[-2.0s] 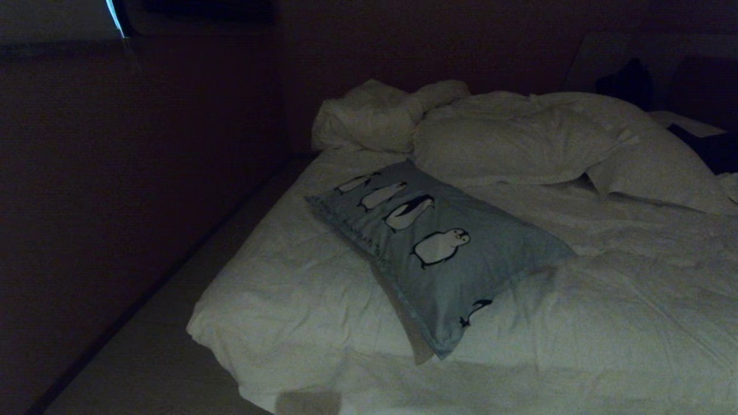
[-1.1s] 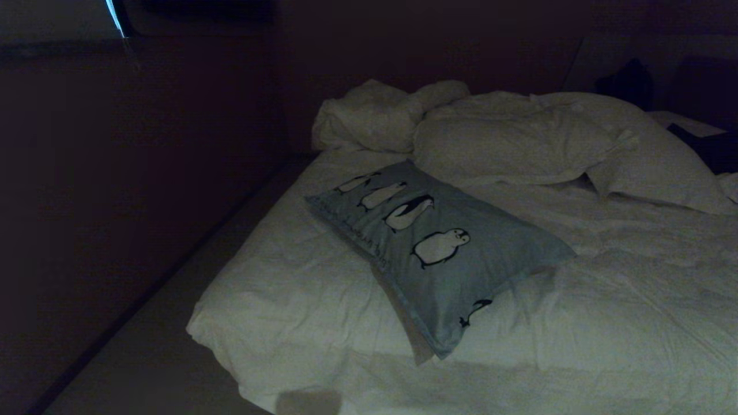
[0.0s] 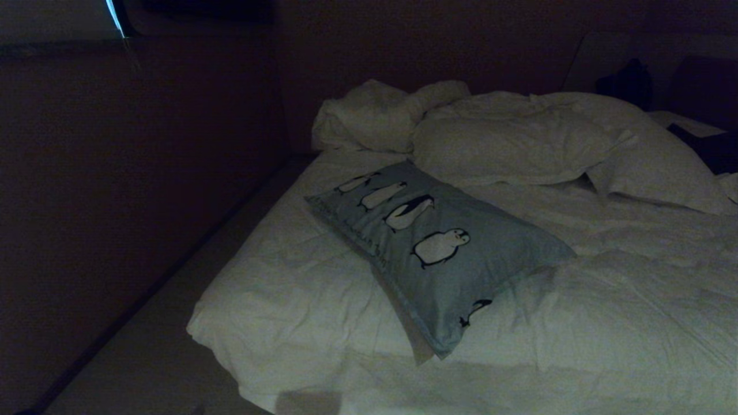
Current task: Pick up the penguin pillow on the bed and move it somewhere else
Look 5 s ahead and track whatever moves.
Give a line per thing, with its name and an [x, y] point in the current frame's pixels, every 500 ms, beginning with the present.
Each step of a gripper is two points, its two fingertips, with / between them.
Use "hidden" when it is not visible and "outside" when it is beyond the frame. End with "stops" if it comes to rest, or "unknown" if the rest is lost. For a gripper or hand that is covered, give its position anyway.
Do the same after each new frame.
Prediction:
black robot gripper: outside outside [292, 242]/[289, 237] [318, 237]/[315, 232] [351, 234]/[348, 230] [374, 232]/[369, 228] [397, 233]/[390, 228] [414, 232]/[400, 225] [425, 233]/[400, 221] [434, 234]/[398, 218] [443, 235]/[395, 214]

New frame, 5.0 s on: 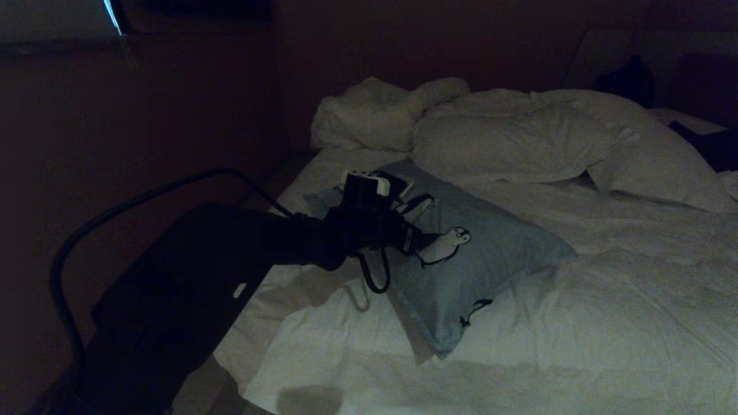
blue penguin pillow: [441, 246] [438, 243] [436, 241] [434, 239] [433, 237] [431, 233] [423, 219] [382, 201] [290, 185] [233, 181] [201, 173]
black robot gripper: [443, 235]/[395, 214] [438, 244]/[397, 224] [433, 253]/[399, 234] [429, 261]/[401, 243] [424, 252]/[407, 239] [418, 237]/[408, 230] [401, 203]/[392, 196] [363, 173]/[354, 167] [288, 156]/[278, 150] [233, 145]/[223, 139] [198, 134]/[187, 127]

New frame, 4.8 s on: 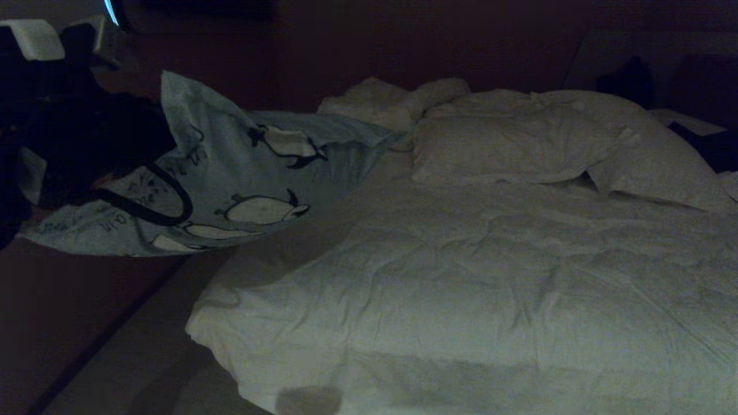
blue penguin pillow: [210, 176] [189, 168] [189, 169] [187, 173] [189, 175] [193, 178] [196, 180] [200, 181] [201, 181] [202, 182] [207, 184]
black robot gripper: [206, 138]/[196, 131] [186, 129]/[175, 122] [185, 130]/[174, 123] [185, 133]/[175, 126] [187, 135]/[177, 128] [192, 137]/[182, 130] [196, 140]/[186, 133] [200, 142]/[189, 135] stops

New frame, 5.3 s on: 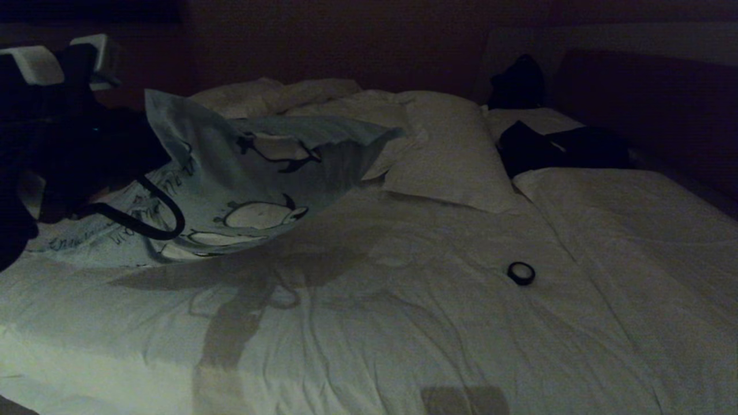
blue penguin pillow: [210, 186] [227, 168] [260, 154] [314, 144] [407, 141] [509, 178] [608, 227] [653, 265] [633, 291] [624, 297] [610, 296]
black robot gripper: [203, 148]/[193, 141] [207, 133]/[197, 126] [213, 114]/[203, 107] [247, 99]/[236, 92] [336, 92]/[326, 85] [437, 113]/[427, 106] [541, 144]/[531, 137] [612, 170]/[599, 160] [576, 204]/[566, 194] [557, 222]/[547, 213] [541, 229]/[531, 220]

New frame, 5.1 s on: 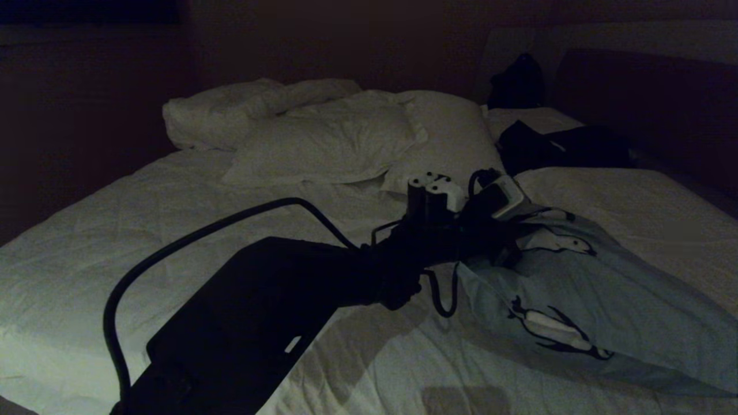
blue penguin pillow: [605, 295] [593, 287] [588, 285] [587, 287] [586, 293] [570, 305] [553, 307] stops
black robot gripper: [537, 231]/[527, 221] [526, 226]/[516, 217] [522, 226]/[512, 216] [522, 226]/[508, 216] [526, 228]/[498, 216] [533, 229]/[479, 207] [516, 209]/[464, 185] [430, 201]/[379, 179] [284, 213]/[226, 200] [138, 225]/[73, 221] outside

